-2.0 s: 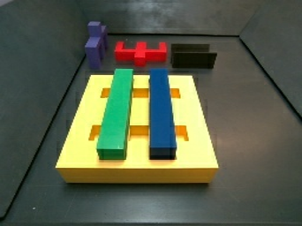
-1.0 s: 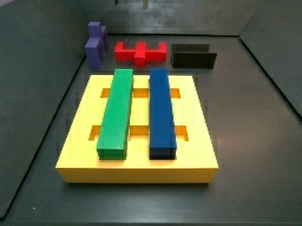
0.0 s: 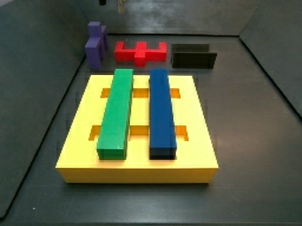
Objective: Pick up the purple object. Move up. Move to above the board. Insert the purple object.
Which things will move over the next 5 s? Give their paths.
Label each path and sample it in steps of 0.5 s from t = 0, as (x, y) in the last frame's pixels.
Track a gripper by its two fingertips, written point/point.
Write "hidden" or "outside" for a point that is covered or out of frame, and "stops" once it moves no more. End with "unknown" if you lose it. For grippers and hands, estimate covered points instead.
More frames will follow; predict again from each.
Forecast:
robot gripper: (102, 5)/(121, 13) (103, 5)/(115, 15) (105, 7)/(106, 18) (102, 15)/(100, 27) (100, 19)/(97, 32) (98, 22)/(94, 34) (97, 24)/(91, 37) (96, 26)/(92, 35) (96, 28)/(93, 34) stops

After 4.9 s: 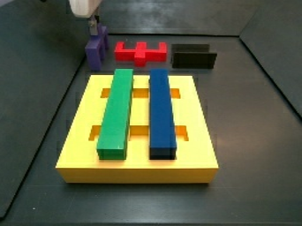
purple three-legged block: (96, 46) (95, 35) (91, 17) (86, 0) hidden (137, 0) (143, 0) (144, 0) (141, 4) (137, 31) (131, 71)
robot gripper: (96, 29)/(94, 35) (94, 18)/(92, 23) (93, 11)/(91, 16) outside outside outside outside outside outside (118, 4)/(155, 5) (112, 51)/(148, 52)

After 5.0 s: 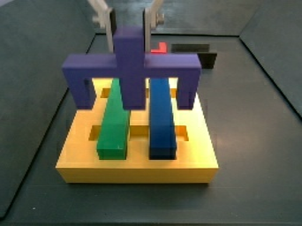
purple three-legged block: (131, 71) (137, 84) (138, 90) (137, 94) (137, 100) (140, 106) (136, 108) stops
robot gripper: (112, 51)/(148, 52) (119, 67)/(154, 67) (120, 75)/(155, 74) (120, 80)/(153, 80) (121, 87)/(152, 87) (125, 95)/(155, 95) (121, 97)/(150, 98) (120, 98)/(150, 99) (123, 97)/(153, 98) (120, 99)/(150, 99) (120, 100)/(150, 100)

